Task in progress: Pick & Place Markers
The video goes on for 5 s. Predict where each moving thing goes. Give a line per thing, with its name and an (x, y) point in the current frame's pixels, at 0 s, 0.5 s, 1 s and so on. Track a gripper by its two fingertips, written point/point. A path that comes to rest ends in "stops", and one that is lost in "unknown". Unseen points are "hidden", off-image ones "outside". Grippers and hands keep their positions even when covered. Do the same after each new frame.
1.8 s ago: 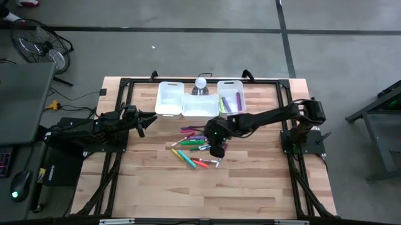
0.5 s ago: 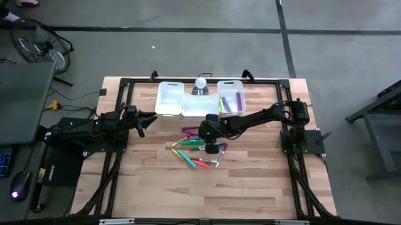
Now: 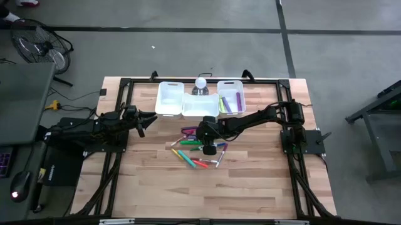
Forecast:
robot's right gripper: (200, 141)/(200, 136) (202, 141)/(202, 137) (199, 139)/(200, 136) (198, 140)/(199, 137) (198, 141)/(198, 139) (197, 139)/(197, 137) (198, 137)/(199, 135) (209, 135)/(210, 133) (227, 123)/(229, 122) (236, 107)/(238, 106) (232, 98)/(234, 98)

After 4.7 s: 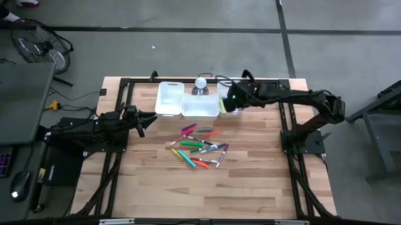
robot's right gripper: (237, 101)/(239, 100) (229, 98)/(232, 97) (228, 100)/(230, 99) (228, 100)/(231, 100) (228, 101)/(230, 100) (228, 100)/(234, 98) (223, 110)/(228, 105) (214, 138)/(216, 130) (199, 147)/(200, 140) (189, 150)/(189, 143) (191, 149)/(191, 142)

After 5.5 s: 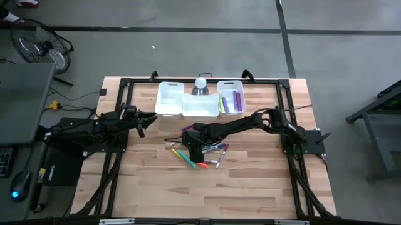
thick green marker: (192, 144) (192, 144) (192, 144) (192, 144) (191, 144) (192, 144) (196, 144) (211, 136) (223, 125) (226, 107) (230, 100)
robot's right gripper: (192, 148)/(192, 142) (193, 148)/(194, 143) (196, 147)/(196, 145) (195, 149)/(195, 147) (193, 149)/(193, 147) (196, 148)/(196, 146) (199, 147)/(199, 145) (213, 145)/(213, 143) (226, 130)/(227, 129) (229, 108)/(230, 107) (230, 100)/(232, 100)

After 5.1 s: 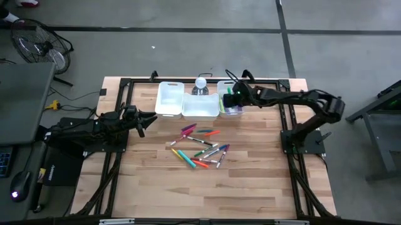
robot's left gripper: (156, 113)/(158, 117) (156, 113)/(158, 117) (156, 113)/(158, 117) (156, 113)/(158, 117) (156, 113)/(158, 117) (156, 113)/(158, 117) (156, 113)/(157, 116) (156, 113)/(157, 116) (159, 120)/(159, 124) (165, 125)/(165, 129) (174, 139)/(173, 144)
robot's right gripper: (229, 101)/(231, 101) (228, 99)/(230, 99) (229, 100)/(232, 99) (224, 106)/(226, 105) (225, 128)/(227, 125) (239, 140)/(240, 137) (242, 143)/(243, 140) (242, 141)/(242, 138) stops

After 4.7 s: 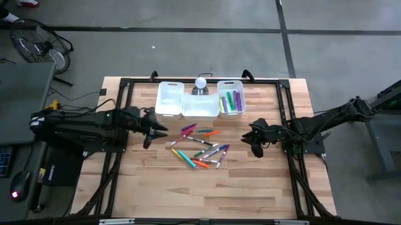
thick teal marker: (187, 159) (187, 159) (187, 159) (187, 159) (187, 159) (187, 159) (187, 159) (189, 157) (208, 149) (225, 137) (231, 131)
robot's left gripper: (169, 131)/(168, 136) (178, 145)/(177, 151) (186, 151)/(184, 156) (188, 153)/(186, 157) (189, 156)/(186, 161) (190, 157)/(187, 161) (188, 160)/(187, 162) (189, 157)/(188, 159) (206, 152)/(205, 154) (229, 130)/(229, 133) (232, 129)/(232, 132)
robot's right gripper: (241, 140)/(242, 137) (242, 140)/(242, 137) (242, 142)/(243, 139) (242, 144)/(243, 140) (242, 145)/(243, 142) (243, 145)/(243, 142) (243, 145)/(243, 142) (243, 146)/(243, 142) (242, 145)/(242, 142) (235, 138)/(235, 134) (235, 135)/(235, 131)

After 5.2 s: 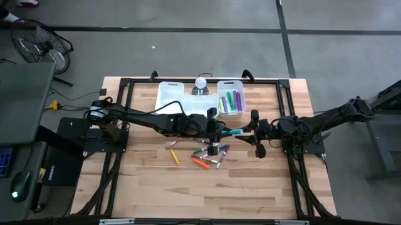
thick teal marker: (232, 132) (232, 131) (231, 131) (231, 130) (231, 130) hidden hidden (228, 99) stops
robot's left gripper: (232, 129)/(232, 132) (232, 129)/(232, 131) (232, 129)/(232, 132) (231, 127)/(231, 134) (219, 118)/(220, 125) (203, 110)/(205, 117) (202, 101)/(203, 107) (200, 97)/(201, 103) (201, 98)/(201, 105) stops
robot's right gripper: (235, 137)/(235, 133) (236, 135)/(235, 127) (233, 133)/(233, 131) (233, 133)/(233, 130) (232, 128)/(233, 126) (235, 103)/(236, 102) (233, 92)/(234, 91) (227, 95)/(228, 94) (229, 97)/(231, 96) (228, 96)/(232, 95) (226, 97)/(228, 96)

